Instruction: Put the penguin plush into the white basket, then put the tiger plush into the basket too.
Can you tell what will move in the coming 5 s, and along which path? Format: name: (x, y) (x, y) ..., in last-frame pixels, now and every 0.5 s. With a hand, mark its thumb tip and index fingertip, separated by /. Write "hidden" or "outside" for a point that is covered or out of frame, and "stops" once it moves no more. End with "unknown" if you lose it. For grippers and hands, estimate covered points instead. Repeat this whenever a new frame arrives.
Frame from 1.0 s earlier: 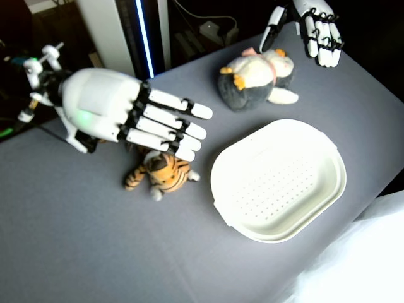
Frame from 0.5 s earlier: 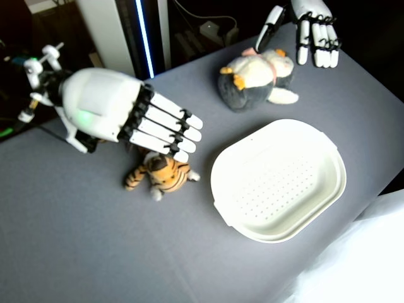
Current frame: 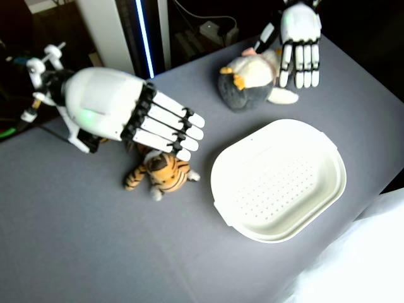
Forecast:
grey and white penguin plush: (258, 79) (265, 75) (305, 69) (311, 114) (313, 136) (315, 138) stops
orange striped tiger plush: (155, 157) (155, 157) (155, 157) (155, 157) (155, 157) (155, 157) (155, 157) (158, 156) (177, 161) (215, 177) (253, 194)
left robot hand: (155, 116)/(203, 124) (154, 116)/(201, 124) (155, 116)/(203, 123) (151, 117)/(198, 126) (151, 117)/(198, 126) (148, 105)/(198, 108) (145, 105)/(186, 103) (151, 117)/(183, 114) (168, 132)/(201, 124) (209, 143)/(241, 131) (251, 154)/(281, 138)
right robot hand: (256, 51)/(283, 86) (270, 52)/(281, 96) (303, 41)/(330, 87) (313, 81)/(343, 128) (305, 105)/(334, 141) (289, 98)/(326, 125) (274, 75)/(319, 82) (270, 70)/(321, 70) (272, 70)/(321, 69) (274, 68)/(324, 66) (275, 67)/(326, 62)

